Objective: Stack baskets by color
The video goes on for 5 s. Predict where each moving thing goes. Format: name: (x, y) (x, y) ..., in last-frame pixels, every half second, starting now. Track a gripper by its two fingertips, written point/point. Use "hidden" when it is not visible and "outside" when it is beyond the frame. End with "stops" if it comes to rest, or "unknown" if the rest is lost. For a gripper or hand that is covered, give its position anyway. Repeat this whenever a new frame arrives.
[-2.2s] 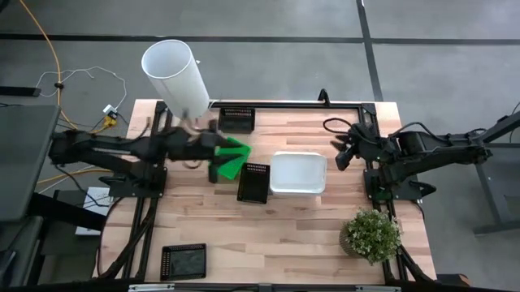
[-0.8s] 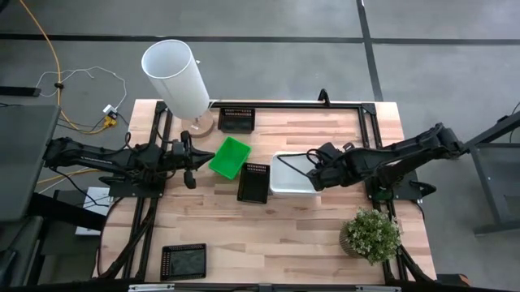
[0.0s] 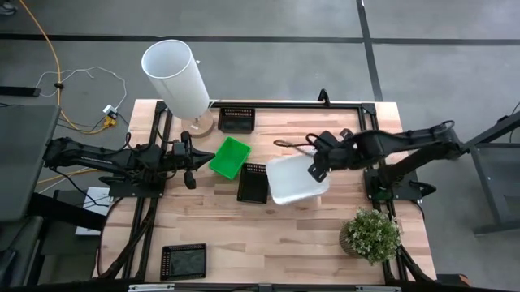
white plastic basket: (297, 178) (304, 171) (303, 177) (307, 175) (307, 175) (306, 174) stops
robot's right gripper: (319, 152)/(319, 152) (323, 149)/(323, 149) (323, 158)/(323, 158) (328, 156)/(328, 156) (327, 157)/(329, 157) (322, 157)/(330, 150) (328, 168)/(335, 158) (312, 199)/(313, 187) (311, 194)/(312, 190) (311, 192)/(311, 192) (309, 188)/(309, 187)

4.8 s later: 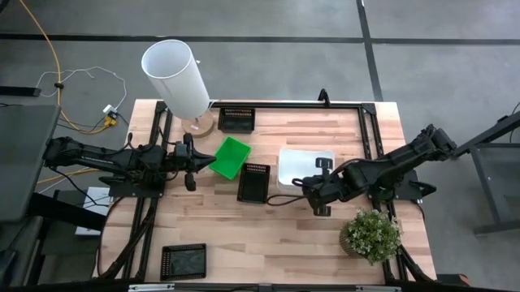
black plastic basket: (184, 262) (184, 262) (184, 262) (184, 262) (184, 262) (184, 262) (184, 262) (184, 262) (184, 261) (187, 254) (217, 227)
robot's left gripper: (216, 159)/(216, 159) (216, 159)/(216, 159) (216, 158)/(216, 158) (216, 158)/(216, 158) (216, 160)/(216, 160) (216, 162)/(216, 163) (221, 197)/(217, 208) (205, 238)/(199, 250) (199, 238)/(194, 250) (196, 242)/(194, 245) (226, 213)/(226, 213)
robot's right gripper: (310, 187)/(310, 187) (310, 189)/(311, 181) (324, 177)/(330, 162) (327, 176)/(334, 163) (314, 173)/(318, 158) stops

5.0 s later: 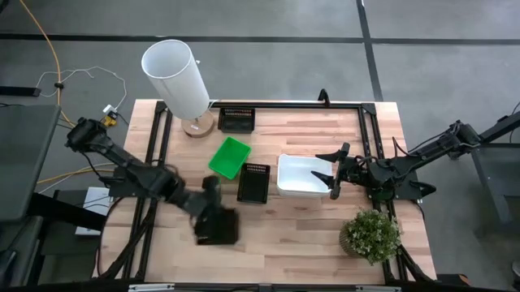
black plastic basket: (217, 227) (252, 179) (249, 182) (251, 185) stops
robot's left gripper: (226, 213)/(226, 213) (250, 164)/(250, 164) (242, 169)/(242, 169) (242, 172)/(242, 172) (244, 175)/(245, 176) (242, 171)/(248, 176) (233, 150)/(236, 161) (218, 156)/(218, 167) (214, 159)/(214, 170) (224, 139)/(229, 148) (250, 120)/(257, 127)

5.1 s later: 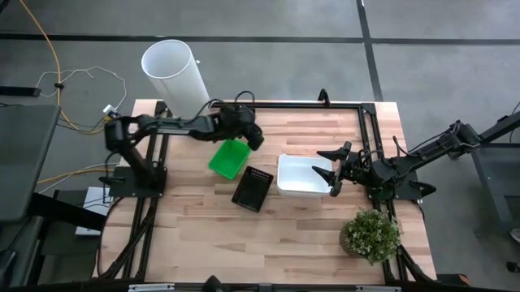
black plastic basket: (236, 120) (237, 120) (242, 117) (250, 112) (257, 109) (272, 116) (274, 124) (272, 139) (259, 174) (251, 182) (250, 186)
robot's left gripper: (252, 122)/(258, 129) (248, 122)/(254, 128) (249, 125)/(252, 128) (254, 129)/(254, 129) (256, 119)/(256, 119) (263, 134)/(263, 134) (263, 141)/(263, 141) (260, 150)/(260, 150) (239, 190)/(239, 190) (233, 197)/(233, 197) (233, 204)/(233, 204)

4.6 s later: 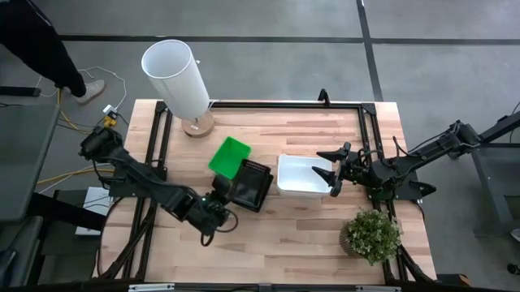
robot's left gripper: (233, 197)/(233, 197) (233, 204)/(233, 204) (237, 199)/(234, 204) (238, 187)/(235, 200) (236, 198)/(236, 198) (237, 203)/(237, 203) (237, 197)/(237, 197) (215, 154)/(215, 154) (208, 155)/(208, 155) (204, 165)/(204, 165) (204, 166)/(204, 166)
robot's right gripper: (312, 166)/(316, 154) (312, 166)/(316, 154) (312, 166)/(316, 154) (312, 167)/(316, 154) (312, 167)/(316, 154) (312, 166)/(316, 154) (312, 166)/(316, 154) (312, 164)/(317, 152) (312, 165)/(317, 153) (312, 165)/(317, 152) (323, 159)/(325, 151)

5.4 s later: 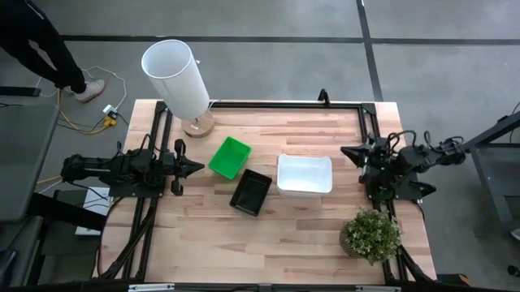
robot's right gripper: (339, 150)/(339, 149) (334, 152)/(334, 152) (327, 160)/(327, 160) (326, 167)/(326, 167) stops

